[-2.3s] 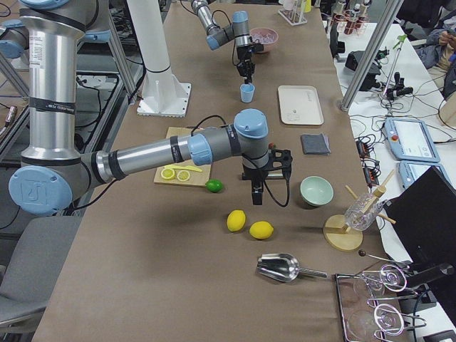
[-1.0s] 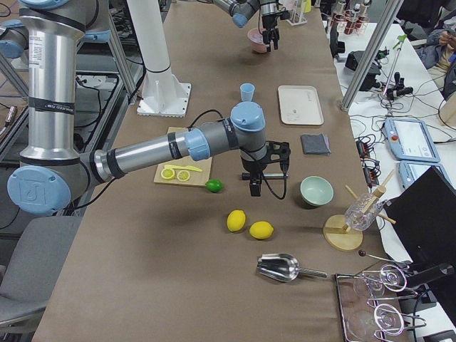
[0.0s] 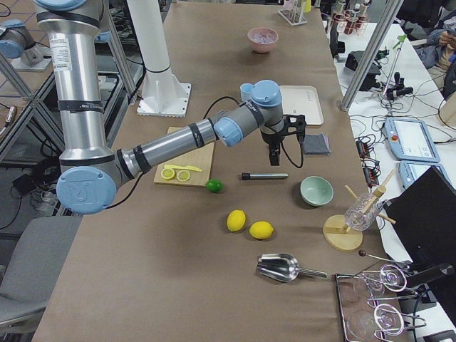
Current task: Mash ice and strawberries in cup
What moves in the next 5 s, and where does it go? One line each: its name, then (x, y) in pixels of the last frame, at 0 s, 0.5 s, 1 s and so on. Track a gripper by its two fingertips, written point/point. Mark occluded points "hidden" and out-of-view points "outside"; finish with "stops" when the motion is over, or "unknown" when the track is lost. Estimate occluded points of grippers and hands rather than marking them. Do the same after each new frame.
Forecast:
robot's left gripper: (286, 4)/(281, 8) outside outside outside stops
robot's right gripper: (278, 144)/(277, 164) (274, 143)/(275, 162) (272, 145)/(273, 163) (273, 137)/(274, 153) (273, 130)/(271, 145) (272, 132)/(270, 146) (272, 136)/(270, 149) (275, 140)/(272, 152) stops

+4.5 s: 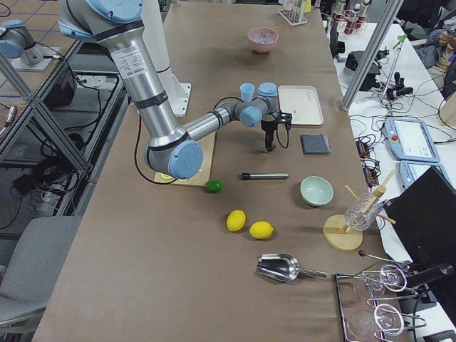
red strawberry: (272, 146) (272, 146) (272, 147) (271, 147) (272, 129) (272, 111) (272, 92) (265, 88) (258, 84) (253, 83) (249, 86)
robot's right gripper: (271, 141)/(270, 151) (272, 142)/(271, 151) (272, 143)/(271, 151) (272, 145)/(271, 149) (277, 138)/(276, 143) (280, 113)/(280, 118) (274, 90)/(274, 95) (260, 80)/(261, 85) (253, 77)/(255, 82) (251, 81)/(253, 85) (248, 82)/(250, 87)

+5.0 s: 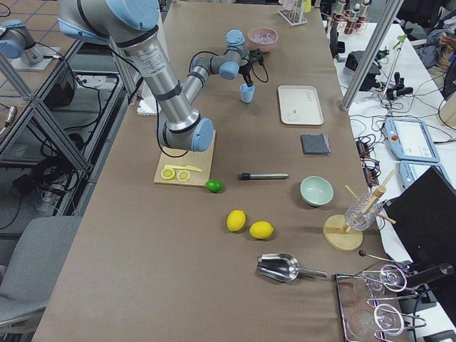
robot's right gripper: (248, 82)/(250, 87) (247, 80)/(249, 86) (246, 73)/(251, 86) (259, 79)/(264, 93) (274, 100)/(279, 115) (285, 129)/(289, 144) (286, 154)/(289, 169) (282, 165)/(285, 181) (280, 166)/(282, 182) (275, 164)/(277, 178) (275, 167)/(276, 178)

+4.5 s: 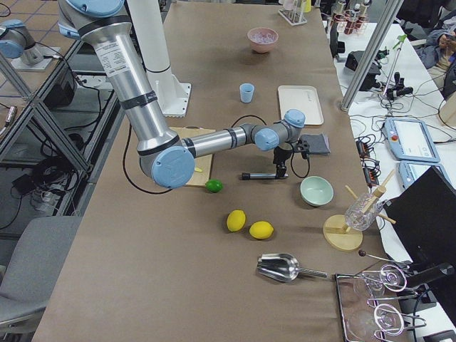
steel muddler with black tip: (264, 176) (264, 176) (264, 176) (264, 176) (272, 164) (280, 152) (285, 120) (284, 90) (276, 76) (269, 71) (261, 66)
robot's left gripper: outside outside outside outside outside outside outside outside outside/(269, 1) outside/(271, 3) outside/(274, 3)
robot's right gripper: (275, 164)/(277, 178) (275, 167)/(277, 178) (275, 169)/(277, 180) (275, 171)/(276, 180) (276, 172)/(276, 176) (289, 154)/(290, 158) (299, 116)/(300, 120) (296, 81)/(298, 86) (289, 63)/(292, 68) (276, 52)/(278, 56) (266, 51)/(268, 55)

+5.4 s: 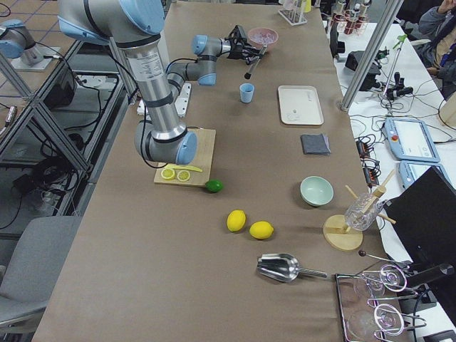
steel muddler with black tip: (256, 62) (256, 64) (256, 66) (257, 68) (256, 70) (254, 72) (253, 72) (252, 68) (253, 66) (254, 68) (255, 69)
robot's right gripper: (261, 53)/(263, 57) (259, 58)/(261, 61) (260, 56)/(262, 60) (261, 59)/(263, 62) (261, 62)/(263, 66) (258, 64)/(260, 68) (257, 66)/(259, 69) (257, 63)/(258, 66) (256, 54)/(258, 58) (258, 55)/(260, 58) (259, 60)/(261, 64)

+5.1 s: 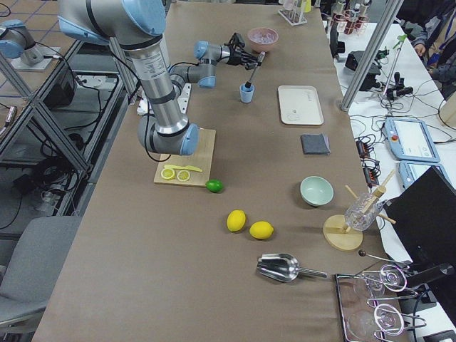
steel muddler with black tip: (255, 70) (254, 72) (254, 74) (254, 74) (260, 71) (270, 81) (280, 102) (279, 124) (271, 146) (264, 165) (258, 171)
robot's right gripper: (259, 61)/(261, 65) (259, 64)/(261, 67) (257, 66)/(259, 69) (257, 66)/(259, 69) (263, 60)/(265, 64) (280, 63)/(282, 67) (290, 88)/(292, 93) (295, 126)/(296, 131) (287, 149)/(287, 155) (277, 162)/(277, 167) (269, 169)/(270, 175)

